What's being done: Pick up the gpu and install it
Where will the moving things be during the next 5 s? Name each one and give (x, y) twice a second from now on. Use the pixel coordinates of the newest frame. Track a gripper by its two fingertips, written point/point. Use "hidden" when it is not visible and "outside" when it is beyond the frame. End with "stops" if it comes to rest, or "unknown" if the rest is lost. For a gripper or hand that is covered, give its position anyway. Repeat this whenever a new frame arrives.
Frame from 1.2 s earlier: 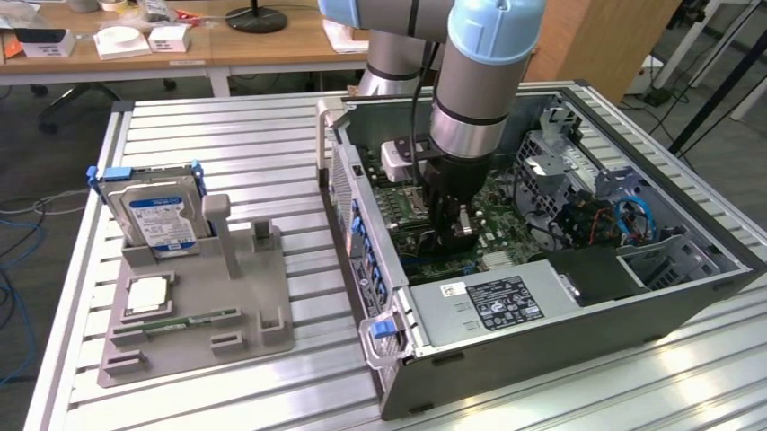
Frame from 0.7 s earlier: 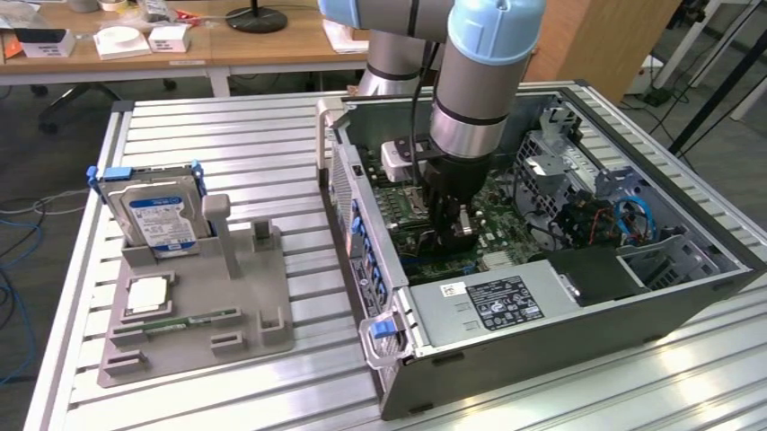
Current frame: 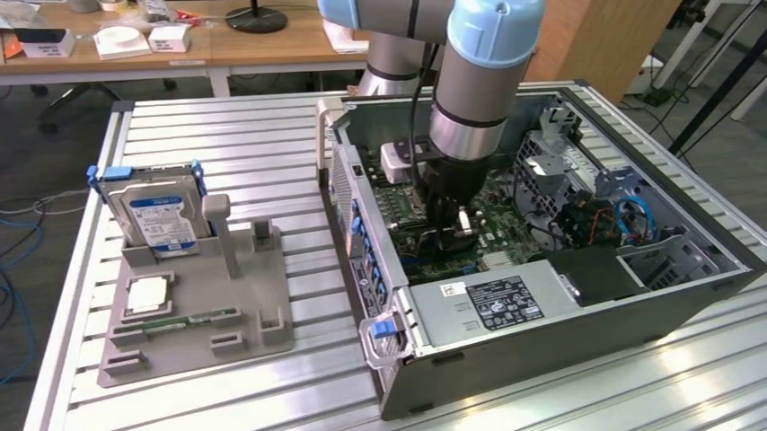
robot gripper: (435, 256)/(433, 245) (437, 257)/(431, 239) (439, 252)/(433, 233) (441, 242)/(435, 223) (442, 237)/(436, 220) (441, 236)/(437, 223) (440, 234)/(437, 225) (440, 232)/(437, 227) (440, 232)/(437, 227) (442, 232)/(440, 227) (448, 231)/(446, 226)

